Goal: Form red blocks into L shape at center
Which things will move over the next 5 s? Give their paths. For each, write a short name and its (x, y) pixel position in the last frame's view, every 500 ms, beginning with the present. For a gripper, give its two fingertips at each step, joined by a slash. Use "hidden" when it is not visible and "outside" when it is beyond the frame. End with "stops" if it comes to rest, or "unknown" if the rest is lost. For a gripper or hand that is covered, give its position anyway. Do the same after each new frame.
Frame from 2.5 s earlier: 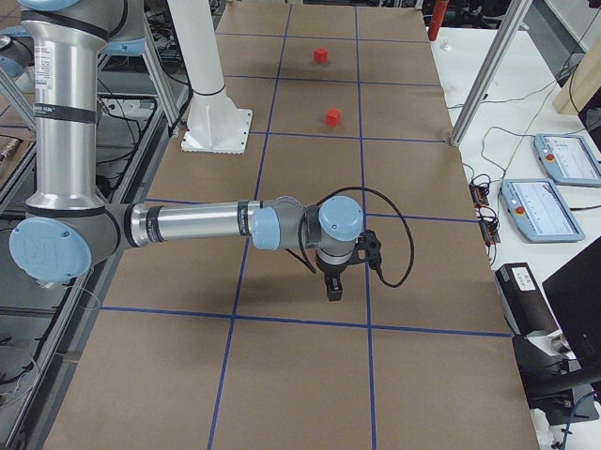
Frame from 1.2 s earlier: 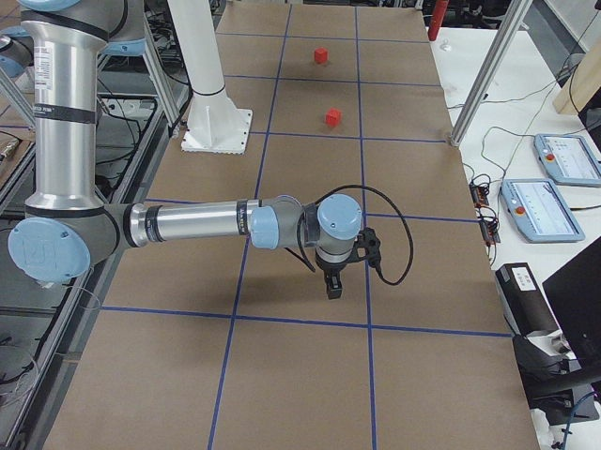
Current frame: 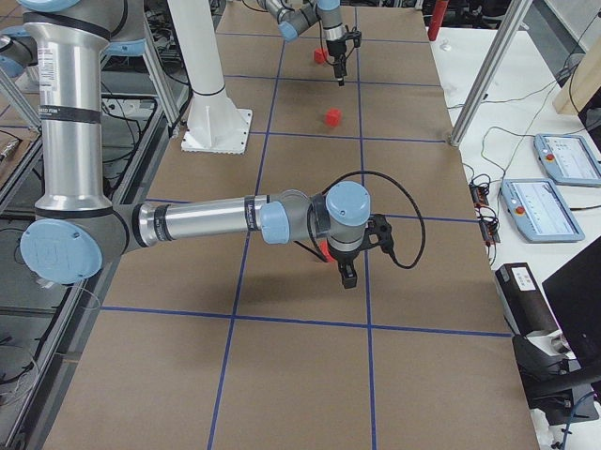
red cube: (332, 117) (332, 117) (332, 117) (332, 117) (332, 118) (333, 118) (337, 120) (341, 123) (344, 125) (346, 127) (348, 129)
robot's left gripper: (344, 76)/(342, 85) (345, 98)/(342, 108) (340, 106)/(336, 116) (336, 110)/(332, 120) (334, 111)/(330, 122) (333, 113)/(330, 120) (334, 112)/(331, 118) (341, 117)/(339, 124) (350, 120)/(350, 128) (351, 121)/(351, 129) (347, 124)/(347, 132)

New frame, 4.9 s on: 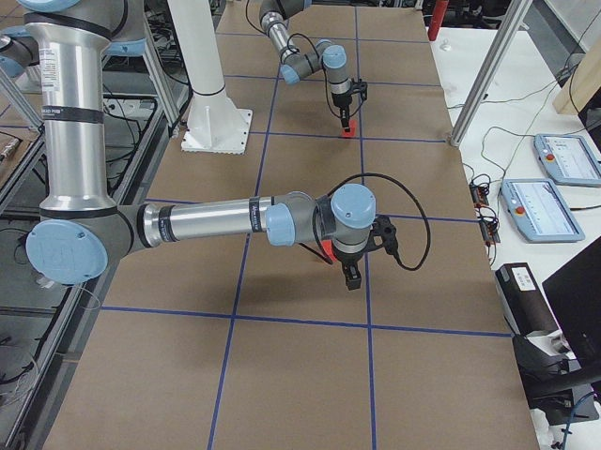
robot's left gripper: (347, 124)/(347, 132) (345, 126)/(344, 134) (344, 127)/(343, 135) (344, 123)/(343, 135) (353, 104)/(352, 115) (355, 67)/(354, 76) (352, 53)/(351, 62) stops
robot's right gripper: (342, 250)/(350, 281) (341, 251)/(350, 282) (342, 252)/(350, 283) (342, 251)/(350, 282) (346, 243)/(356, 273) (342, 226)/(353, 252) (335, 231)/(344, 254) (326, 239)/(335, 261) (323, 242)/(332, 264) (321, 243)/(329, 264) (322, 244)/(326, 257)

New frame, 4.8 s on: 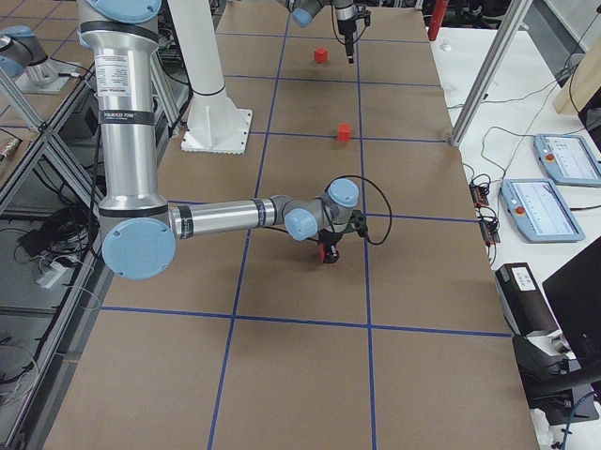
red cube: (328, 253) (336, 227) (351, 182) (339, 152) (328, 121) (326, 115) (330, 123) (330, 126) (331, 129) stops
robot's left gripper: (351, 54)/(351, 63) (351, 54)/(351, 63) (354, 45)/(354, 54) (352, 32)/(351, 43) stops
robot's right gripper: (320, 243)/(326, 261) (325, 233)/(329, 246) (346, 173)/(350, 185) (333, 119)/(335, 129) (319, 105)/(320, 114) (321, 112)/(321, 120) (326, 122)/(326, 130) (327, 125)/(326, 133) (327, 128)/(326, 136) stops

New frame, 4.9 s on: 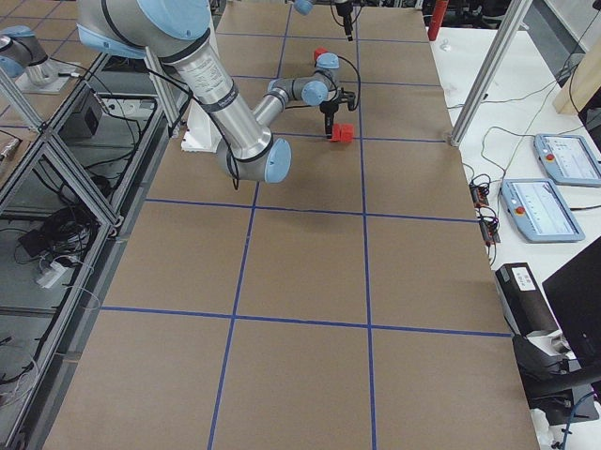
robot's left gripper: (350, 30)/(350, 40) (350, 30)/(350, 40) (350, 30)/(350, 40) (342, 29)/(344, 38) (332, 35)/(333, 43) (328, 37)/(325, 45) (329, 38)/(321, 47) (325, 43)/(317, 51) (324, 45)/(316, 53) (322, 48)/(314, 56) (320, 52)/(314, 57)
robot's right gripper: (330, 130)/(329, 138) (330, 125)/(330, 139) (333, 119)/(332, 134) (341, 112)/(341, 129) (353, 109)/(352, 127) (356, 114)/(356, 133) (357, 119)/(357, 137) stops

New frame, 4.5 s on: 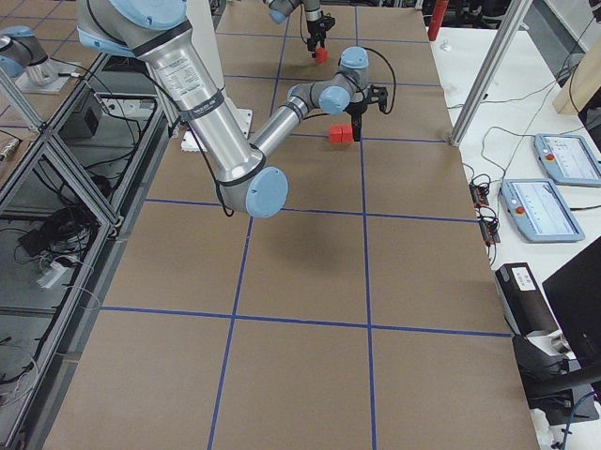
red cube: (320, 55) (321, 57) (323, 58) (331, 61) (342, 64) (345, 65) (348, 66) hidden hidden hidden hidden
robot's left gripper: (322, 48)/(314, 56) (320, 52)/(314, 57) (317, 55)/(312, 59) (331, 60)/(326, 64) (341, 62)/(337, 67) (347, 64)/(347, 69) (345, 69)/(350, 75) (346, 73)/(356, 77) (346, 83)/(357, 85) (351, 91)/(362, 93) (349, 101)/(361, 101)
robot's right gripper: (357, 122)/(357, 140) (357, 121)/(357, 139) (358, 120)/(358, 139) (360, 122)/(361, 141) (364, 125)/(364, 144) (365, 128)/(365, 147) (365, 130)/(365, 149) (365, 133)/(367, 151) (365, 143)/(370, 161) (360, 157)/(367, 176) (360, 159)/(368, 179)

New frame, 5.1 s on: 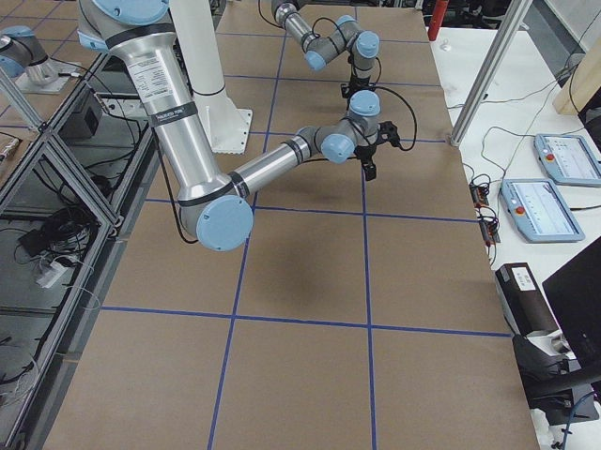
robot's left gripper: (347, 102)/(359, 102) (339, 109)/(351, 110) (342, 114)/(353, 115) (343, 119)/(355, 119) (341, 122)/(353, 122) stops

